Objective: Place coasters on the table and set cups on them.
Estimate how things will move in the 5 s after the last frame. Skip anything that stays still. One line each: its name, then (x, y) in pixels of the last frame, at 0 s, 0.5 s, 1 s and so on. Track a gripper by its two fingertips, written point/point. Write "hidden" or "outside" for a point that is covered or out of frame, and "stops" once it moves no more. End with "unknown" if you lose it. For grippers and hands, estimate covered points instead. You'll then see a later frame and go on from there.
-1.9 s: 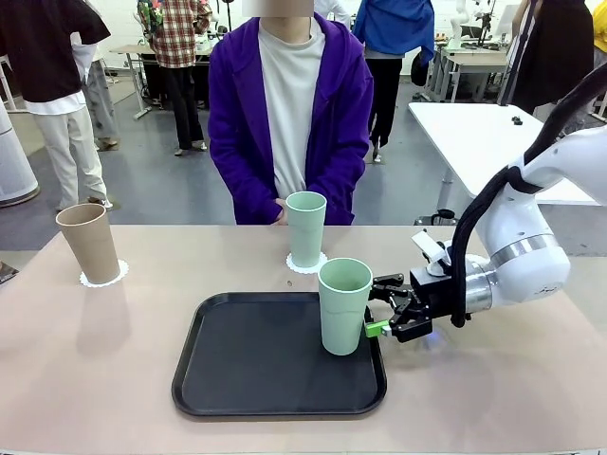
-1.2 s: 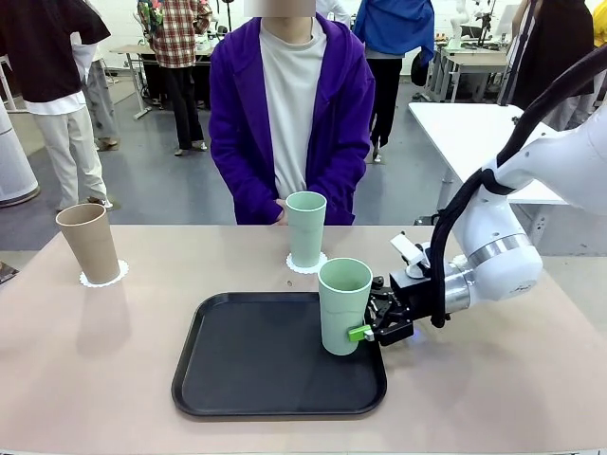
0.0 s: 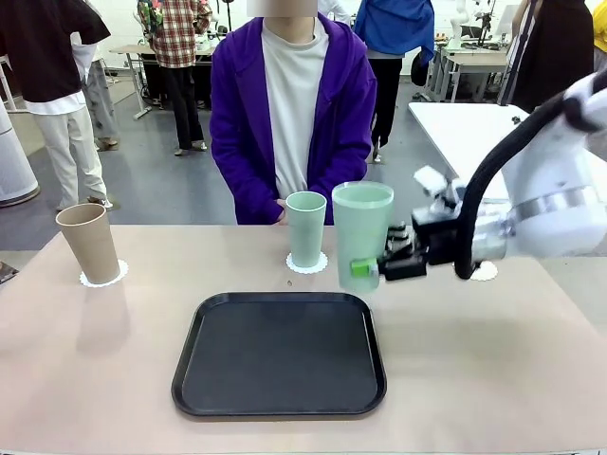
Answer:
light green cup: (361, 236) (375, 181) (381, 181) (487, 180) (524, 173) (523, 174) (520, 177) (505, 200) (498, 220) (493, 229) (490, 232)
robot's right gripper: (347, 249)/(353, 269) (364, 199)/(368, 212) (365, 200)/(369, 212) (472, 197)/(471, 203) (508, 189)/(505, 194) (499, 191)/(496, 198) (499, 191)/(496, 199) (482, 211)/(484, 226) (475, 229)/(479, 244) (472, 238)/(474, 252) (468, 242)/(469, 254)

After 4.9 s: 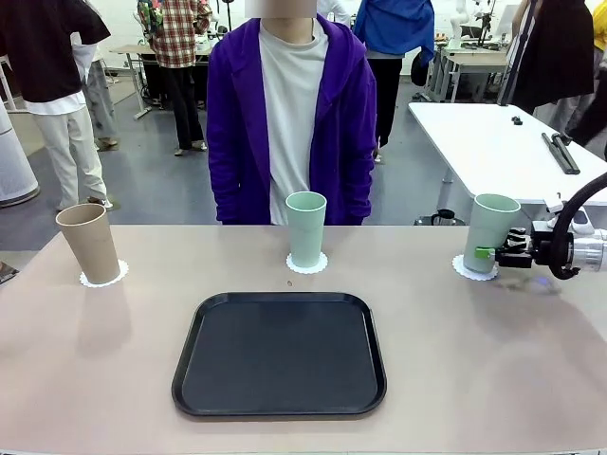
robot's right gripper: (469, 241)/(470, 254) (465, 242)/(466, 254) (466, 243)/(468, 256) (468, 252)/(470, 266) (481, 253)/(483, 267) (523, 254)/(522, 263) (539, 238)/(523, 235) (541, 234)/(511, 236) stops

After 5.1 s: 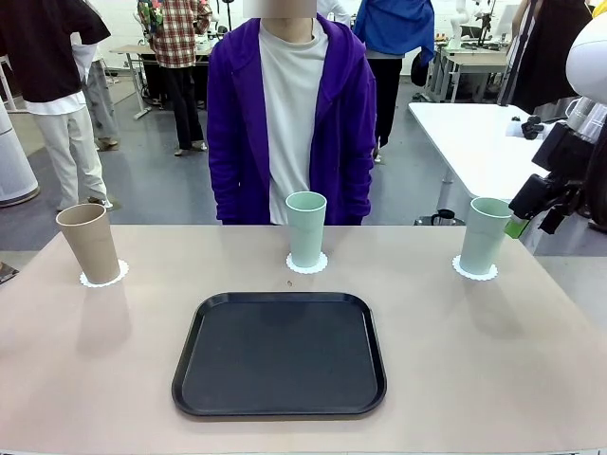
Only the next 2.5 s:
robot's right gripper: (542, 232)/(511, 234) (588, 234)/(562, 207) (605, 242)/outside (605, 268)/outside stops

